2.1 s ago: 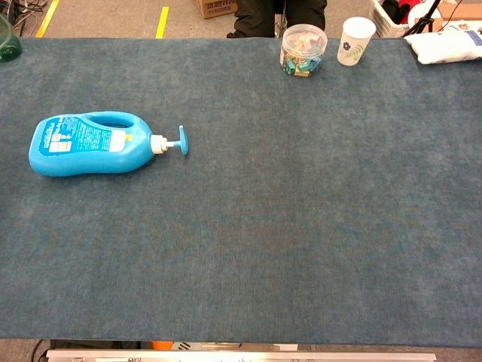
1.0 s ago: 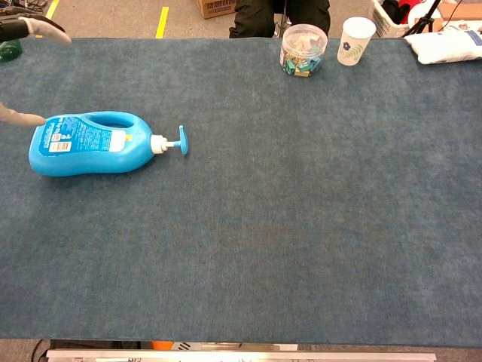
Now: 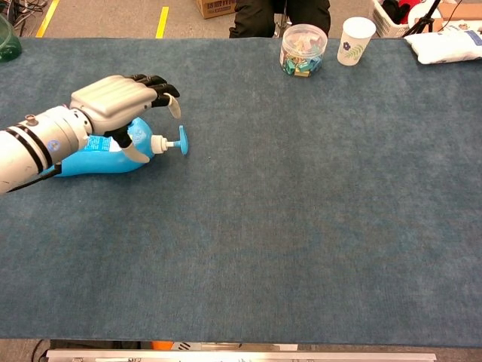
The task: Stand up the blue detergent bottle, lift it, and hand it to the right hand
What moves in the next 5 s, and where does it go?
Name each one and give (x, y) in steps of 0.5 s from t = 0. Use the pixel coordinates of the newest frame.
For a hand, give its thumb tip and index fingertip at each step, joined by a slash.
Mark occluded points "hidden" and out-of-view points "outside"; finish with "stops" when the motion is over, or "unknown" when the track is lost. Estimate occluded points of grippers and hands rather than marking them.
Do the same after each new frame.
blue detergent bottle: (98, 144) (98, 144) (98, 144) (88, 149) (88, 149) (88, 149) (88, 149) (88, 148) (90, 147) (96, 141) (103, 133)
left robot hand: (148, 161)/(179, 117) (163, 164)/(188, 124) (152, 174)/(174, 140) (139, 188)/(161, 157) (151, 180)/(171, 151) (144, 181)/(161, 158) (153, 177)/(162, 161) (158, 172)/(161, 160) (154, 162)/(158, 151) (150, 142)/(154, 130) (149, 114)/(148, 105)

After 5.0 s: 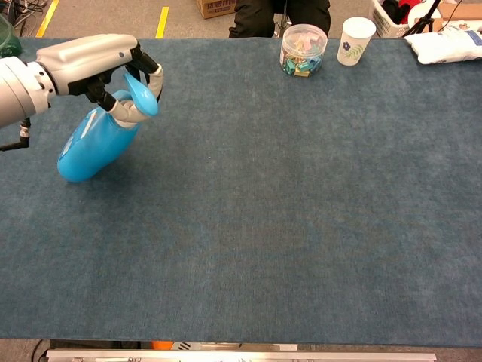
blue detergent bottle: (103, 133) (94, 123) (107, 113) (130, 108) (115, 100) (109, 94) (125, 99) (124, 100) (129, 101) (131, 102) (134, 102)
left robot hand: (149, 114)/(148, 105) (128, 83)/(120, 72) (107, 57)/(96, 49) (95, 43)/(84, 36) (88, 37)/(77, 31) (86, 43)/(76, 35) (84, 41)/(73, 33) (87, 57)/(77, 51) (99, 59)/(89, 51) (106, 70)/(99, 54) (110, 71)/(104, 54)

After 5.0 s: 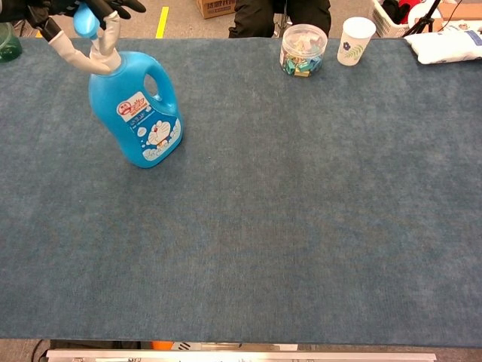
left robot hand: (110, 71)/(104, 54) (107, 71)/(96, 52) (112, 77)/(93, 47) (106, 57)/(108, 0) (89, 40)/(97, 0) (55, 25)/(60, 0) outside (47, 113)/(55, 51) (93, 120)/(92, 59) (127, 115)/(118, 58) (140, 112)/(127, 59)

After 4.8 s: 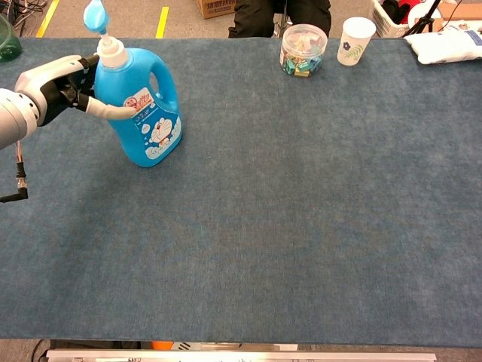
blue detergent bottle: (137, 100) (142, 102) (161, 103) (149, 101) (148, 101) (148, 101) (148, 101) (147, 98) (150, 86) (146, 65) (139, 52)
left robot hand: (136, 112)/(125, 57) (145, 113)/(130, 60) (159, 118)/(151, 61) (143, 117)/(140, 55) (129, 118)/(131, 53) (130, 119)/(130, 51) (138, 115)/(131, 53) (142, 109)/(130, 54) (144, 95)/(130, 41) (133, 78)/(122, 17) (121, 67)/(111, 1)

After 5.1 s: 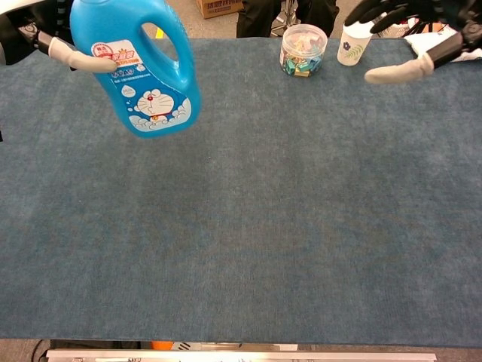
blue detergent bottle: (136, 52) (144, 54) (158, 53) (165, 48) (168, 49) (172, 51) (175, 54) (181, 50) (193, 38) (229, 19) (309, 9)
left robot hand: (117, 66)/(107, 0) (125, 67)/(114, 0) (139, 65)/(128, 0) (145, 60)/(135, 0) (148, 61)/(137, 0) (152, 65)/(141, 2) (152, 66)/(143, 3) (147, 68)/(143, 3) (135, 72)/(142, 3) (106, 81)/(118, 4) (66, 96)/(78, 11)
right robot hand: (365, 77)/(346, 0) (295, 65)/(277, 0) (235, 52)/(218, 0) (208, 50)/(190, 0) (197, 49)/(180, 8) (190, 51)/(179, 17) (190, 43)/(184, 25) (199, 31)/(193, 23) (213, 19)/(207, 11) (257, 1)/(249, 0) (360, 0)/(350, 0)

